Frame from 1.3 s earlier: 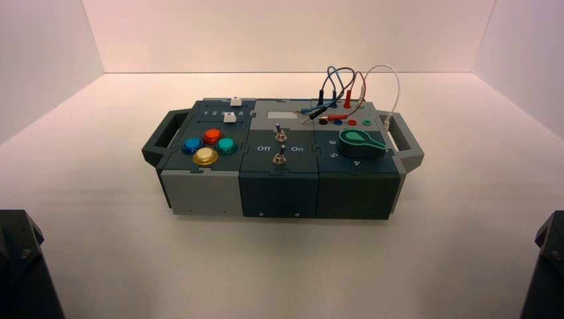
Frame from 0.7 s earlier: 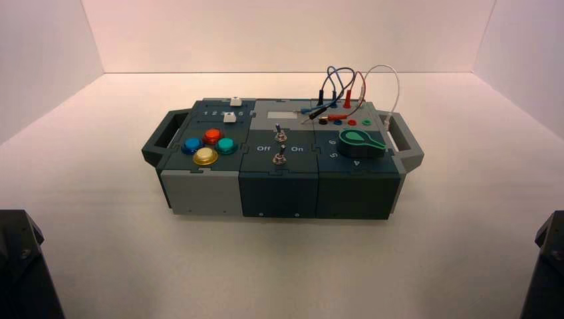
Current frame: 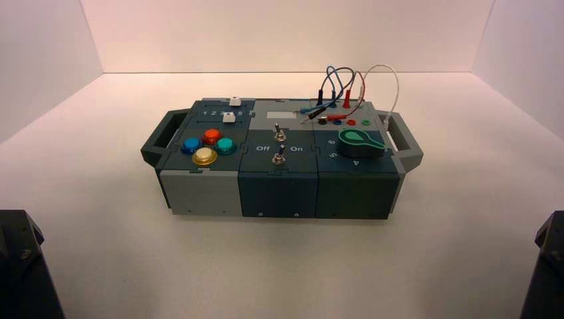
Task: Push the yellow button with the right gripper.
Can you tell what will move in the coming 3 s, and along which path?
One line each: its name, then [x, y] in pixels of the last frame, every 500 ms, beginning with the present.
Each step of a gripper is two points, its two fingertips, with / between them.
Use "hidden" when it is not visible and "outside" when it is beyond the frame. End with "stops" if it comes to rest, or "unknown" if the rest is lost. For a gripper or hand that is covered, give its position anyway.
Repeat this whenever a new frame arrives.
left gripper: outside [144, 17]/[147, 14] [124, 40]/[129, 38] [109, 56]/[115, 54] [104, 60]/[110, 59] stops
right gripper: outside [336, 17]/[339, 21] [261, 79]/[266, 81] [216, 119]/[222, 120] [204, 143]/[209, 144] [196, 158]/[201, 158] [200, 131]/[206, 131]

